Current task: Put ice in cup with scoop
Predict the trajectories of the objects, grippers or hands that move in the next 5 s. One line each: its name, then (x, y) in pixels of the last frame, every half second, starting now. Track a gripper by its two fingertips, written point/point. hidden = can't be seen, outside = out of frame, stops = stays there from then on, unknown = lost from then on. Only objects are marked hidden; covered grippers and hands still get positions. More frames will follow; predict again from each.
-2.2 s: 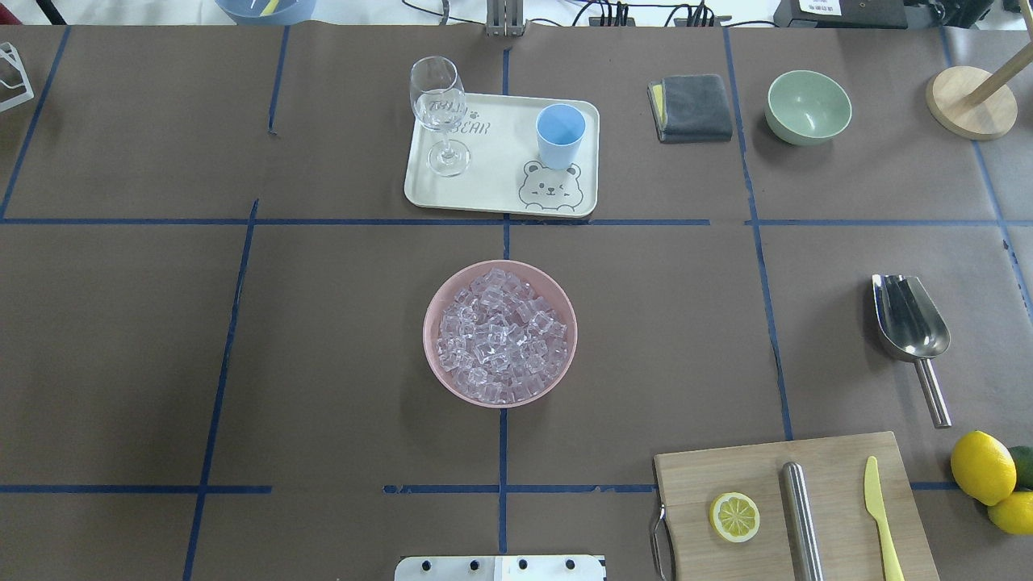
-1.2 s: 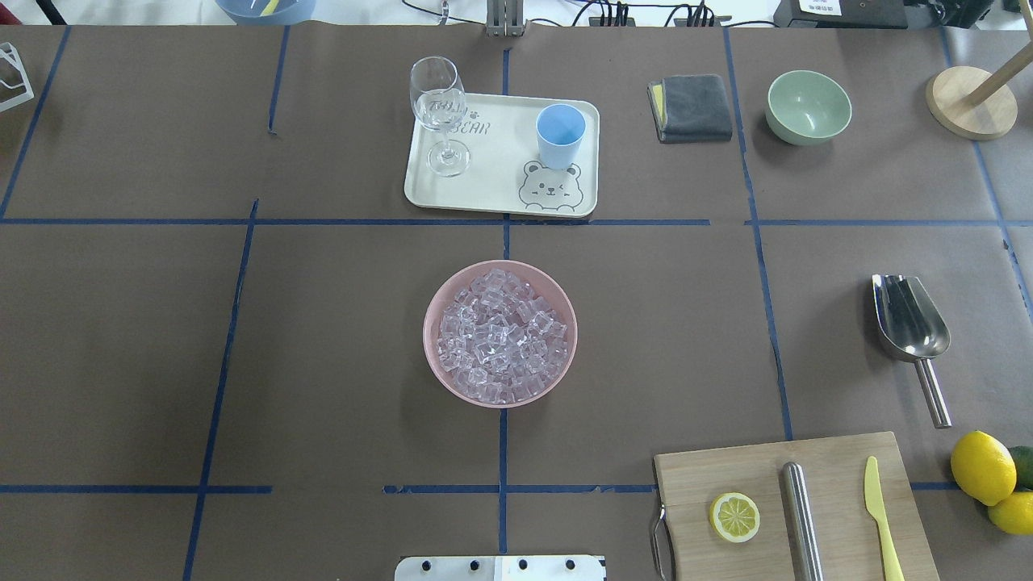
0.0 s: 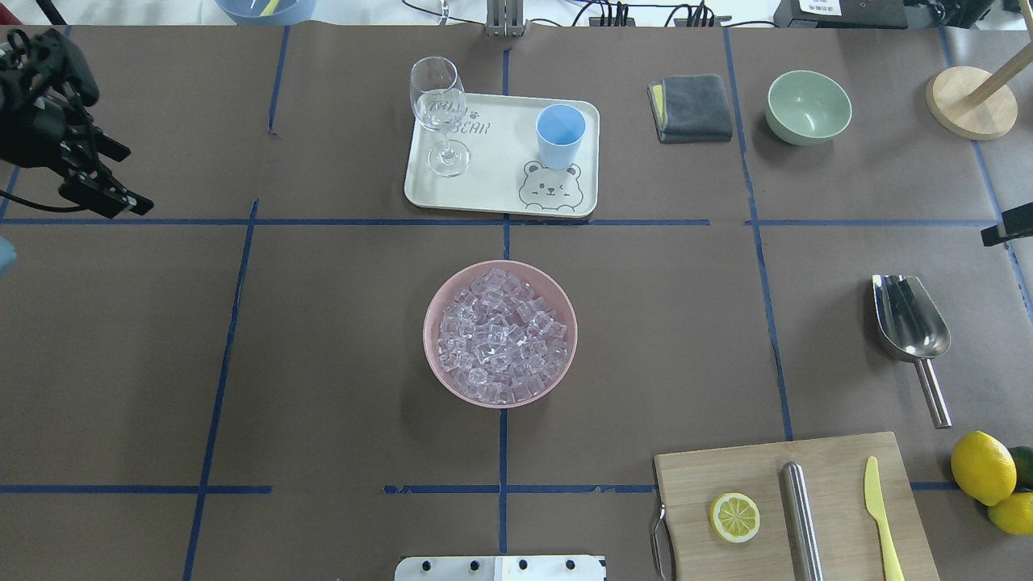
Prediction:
metal scoop: (914, 332) (914, 332) (914, 332) (914, 332) (912, 332) (901, 330) (874, 276) (847, 222) (781, 174) (725, 160) (696, 173)
robot's left gripper: (123, 161)/(144, 209) (184, 194)/(198, 244) (192, 199)/(207, 249) (192, 200)/(207, 249) (192, 200)/(207, 249) (191, 199)/(207, 248) (195, 195)/(210, 245) (201, 190)/(216, 240) (202, 190)/(217, 241) (212, 192)/(227, 242) (240, 205)/(254, 254)
robot's right gripper: (974, 244)/(1027, 248) (911, 308)/(969, 312) (906, 373)/(966, 370) (889, 389)/(945, 384) (895, 394)/(927, 391) (904, 393)/(918, 392) (894, 347)/(908, 345) (862, 292)/(875, 286) (799, 238)/(812, 229) (752, 220)/(765, 210) (724, 245)/(735, 234)

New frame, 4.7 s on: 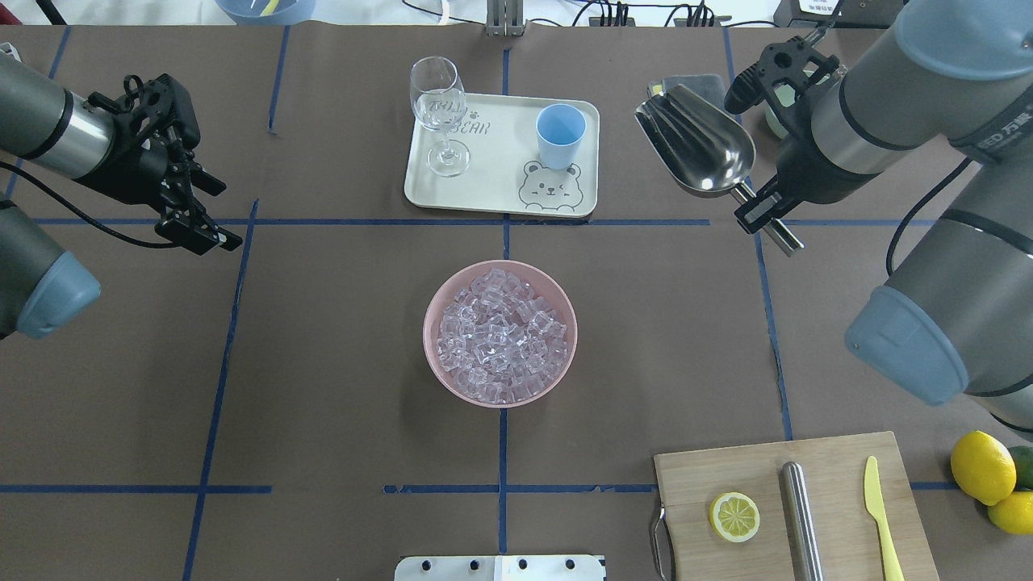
metal scoop: (705, 155) (691, 183) (677, 213) (669, 250) (660, 285) (650, 301) (632, 311) (590, 313) (579, 317) (575, 321) (572, 325)
robot's left gripper: (219, 195)/(233, 245) (256, 214)/(269, 263) (319, 254)/(323, 309) (365, 301)/(362, 359) (397, 323)/(396, 381) (412, 325)/(412, 383) (419, 323)/(419, 382) (421, 325)/(422, 383) stops
robot's right gripper: (741, 229)/(754, 219) (719, 249)/(730, 237) (737, 268)/(746, 254) (738, 293)/(744, 277) (731, 318)/(734, 301) (725, 327)/(728, 310) (705, 324)/(708, 306) (659, 316)/(662, 297) (654, 322)/(656, 304) (661, 322)/(662, 303) (658, 335)/(658, 316)

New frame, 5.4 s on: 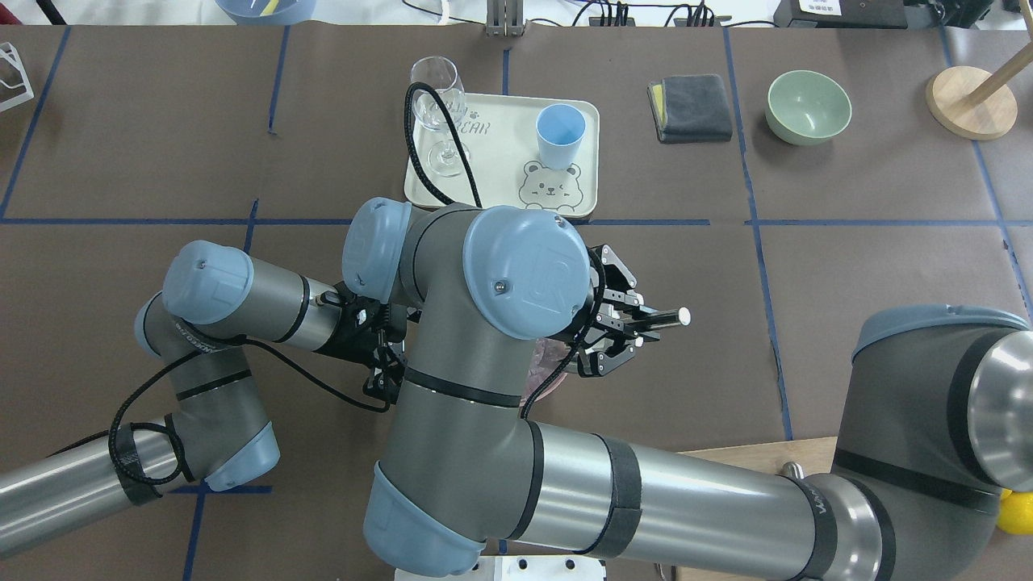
robot's right gripper: (651, 339)/(652, 321) (637, 339)/(637, 321) (635, 340)/(635, 323) (646, 346)/(645, 329) (636, 346)/(636, 330) (635, 347)/(635, 331) (641, 352)/(642, 336) (628, 353)/(628, 337) (614, 353)/(615, 337) stops

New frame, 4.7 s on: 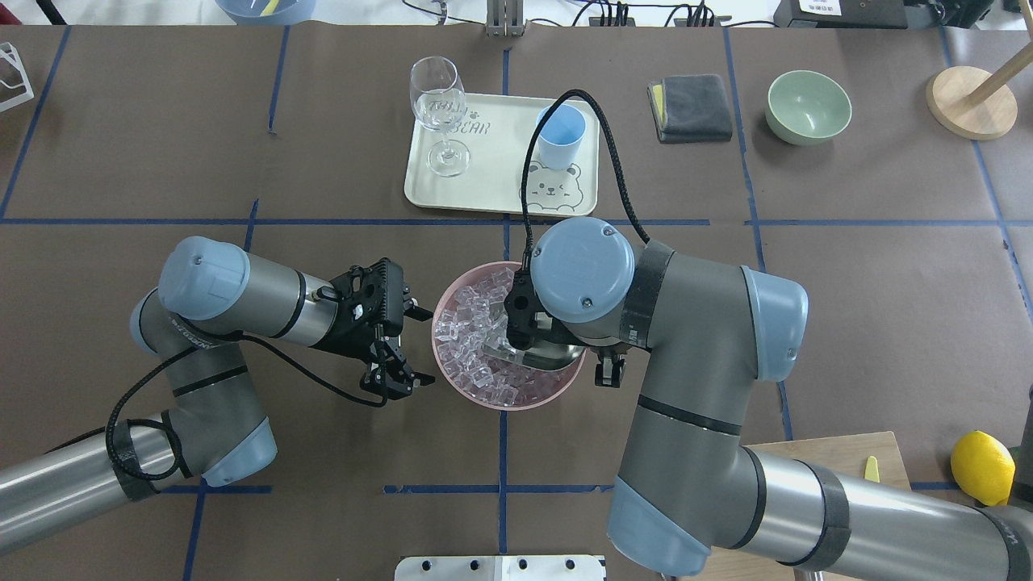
metal scoop: (557, 339) (552, 341) (547, 344) (547, 345) (541, 331) (544, 322) (550, 307) (561, 276) (598, 199) (631, 160) (629, 146)
robot's left gripper: (425, 322)/(427, 381) (423, 319)/(425, 378) (421, 316)/(423, 375) (419, 314)/(421, 372) (417, 309)/(420, 367) (415, 306)/(419, 364) (412, 300)/(416, 357) (379, 263)/(389, 318) (292, 205)/(310, 258) (166, 146)/(200, 192) (56, 125)/(101, 166)
robot's right gripper: (616, 352)/(617, 337) (604, 356)/(606, 341) (601, 361)/(603, 345) (601, 362)/(603, 347) (602, 354)/(604, 339) (610, 347)/(612, 332) (615, 340)/(617, 325) (627, 305)/(630, 290) (658, 247)/(663, 233) (686, 229)/(695, 218) (683, 217)/(695, 208)

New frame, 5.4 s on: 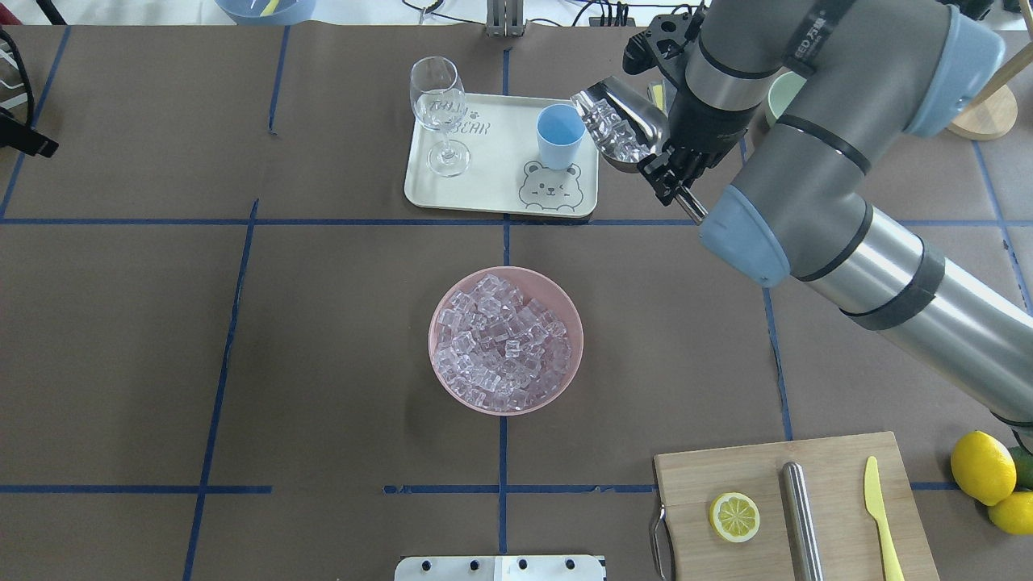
metal scoop: (628, 136) (613, 146) (604, 153) hidden hidden hidden hidden hidden hidden (721, 142) (882, 204)
robot's left gripper: outside/(46, 152) outside outside outside outside outside outside outside outside outside outside
robot's right gripper: (660, 203)/(673, 195) (651, 211)/(664, 204) (622, 210)/(636, 204) (602, 205)/(617, 200) (603, 207)/(619, 202) (595, 203)/(611, 198) (592, 198)/(609, 193) (588, 194)/(604, 190) (652, 194)/(669, 189) (781, 209)/(800, 206) (902, 281)/(920, 278)

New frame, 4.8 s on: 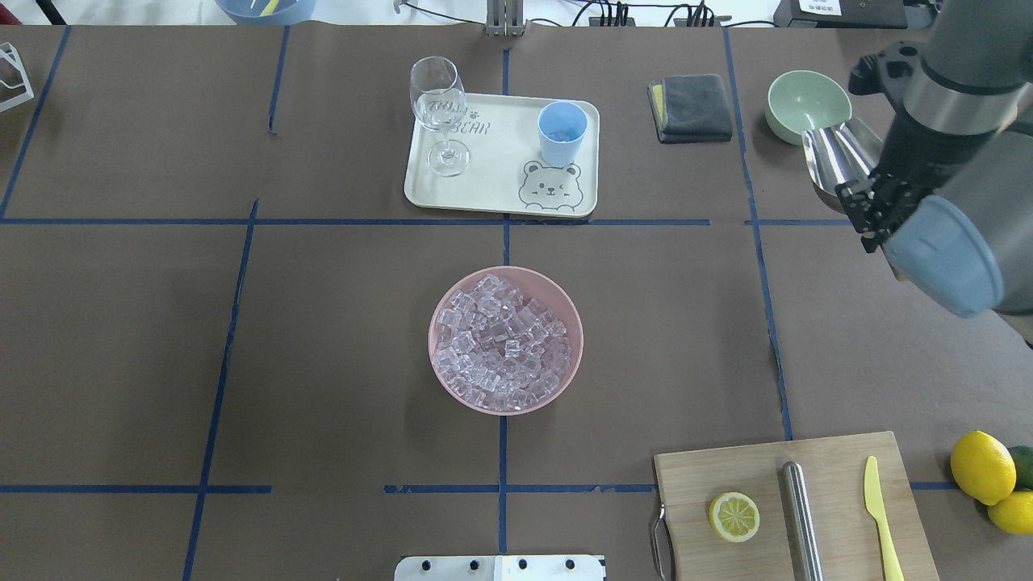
metal scoop: (849, 178) (916, 248) (876, 310) (849, 327) stops
robot's right gripper: (865, 252)/(884, 249) (929, 313)/(947, 312) (871, 377)/(887, 378) (845, 397)/(861, 398) (835, 391)/(851, 392) (826, 387)/(859, 388) (815, 367)/(882, 370) (874, 302)/(942, 300) (1025, 257)/outside outside outside

